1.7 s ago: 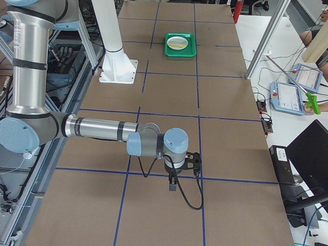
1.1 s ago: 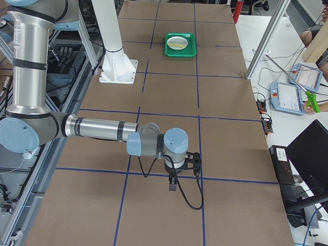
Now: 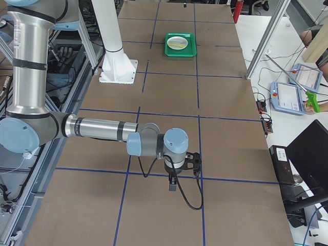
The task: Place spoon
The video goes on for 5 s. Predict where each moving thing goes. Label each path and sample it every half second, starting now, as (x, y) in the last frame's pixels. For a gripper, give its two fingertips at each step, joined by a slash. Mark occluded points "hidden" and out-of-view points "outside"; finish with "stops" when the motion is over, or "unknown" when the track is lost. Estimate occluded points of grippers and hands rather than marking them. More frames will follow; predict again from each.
right gripper: (185, 8)/(185, 6) (183, 23)/(183, 21) (181, 36)/(181, 34) (179, 42)/(179, 40) (179, 46)/(179, 43) stops

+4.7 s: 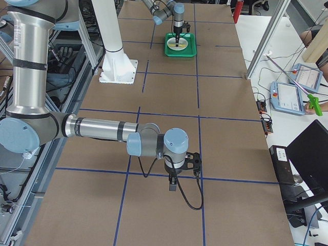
yellow plastic spoon: (177, 46) (179, 44) (180, 41) (181, 39) (180, 49) (180, 51) stops
right gripper: (177, 47)/(177, 46) (178, 44)/(178, 43) (179, 42)/(179, 41) (180, 40)/(180, 39) (180, 50)/(180, 49) (180, 52)/(180, 50) (179, 53)/(179, 51) (180, 50)/(180, 48) (183, 45)/(183, 43) (184, 42)/(184, 39) outside

